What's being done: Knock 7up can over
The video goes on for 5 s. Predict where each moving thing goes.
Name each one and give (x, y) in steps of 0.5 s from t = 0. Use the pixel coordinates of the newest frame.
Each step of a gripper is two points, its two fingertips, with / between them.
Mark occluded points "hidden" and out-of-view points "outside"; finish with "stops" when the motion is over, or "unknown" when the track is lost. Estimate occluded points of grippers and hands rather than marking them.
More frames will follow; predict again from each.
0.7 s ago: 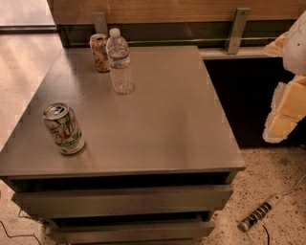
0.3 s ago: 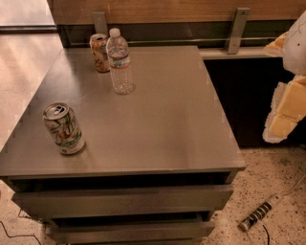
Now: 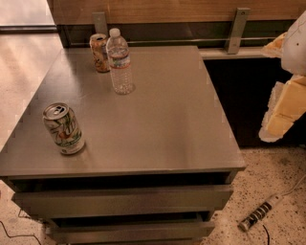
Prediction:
robot gripper: (266, 138)/(262, 50) (243, 134)/(243, 55) (218, 134)/(224, 56) (193, 136)/(204, 56) (171, 136)/(185, 53) (150, 137)/(168, 59) (130, 138)/(151, 65) (106, 144)/(126, 74) (84, 150)/(104, 81) (67, 155)/(87, 88) (57, 154)/(74, 96)

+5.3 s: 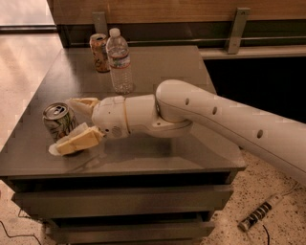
7up can: (64, 129) (62, 132) (61, 133) (64, 128) (75, 117) (83, 110) (87, 107) (86, 112) (87, 119) (84, 122) (83, 122)
robot gripper: (51, 151)/(67, 101) (48, 139)/(57, 111) (47, 140)/(56, 112) (50, 137)/(59, 108) (61, 125)/(69, 98) (69, 118)/(77, 92) (73, 116)/(80, 90) (71, 122)/(79, 96) (73, 131)/(79, 105) (70, 136)/(77, 110) (68, 140)/(77, 109)

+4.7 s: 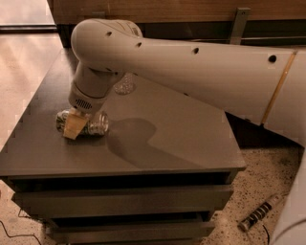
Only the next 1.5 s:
robot gripper: (69, 137)/(76, 112) (67, 141)/(77, 107) (66, 144)/(78, 102) (65, 146)/(79, 99)

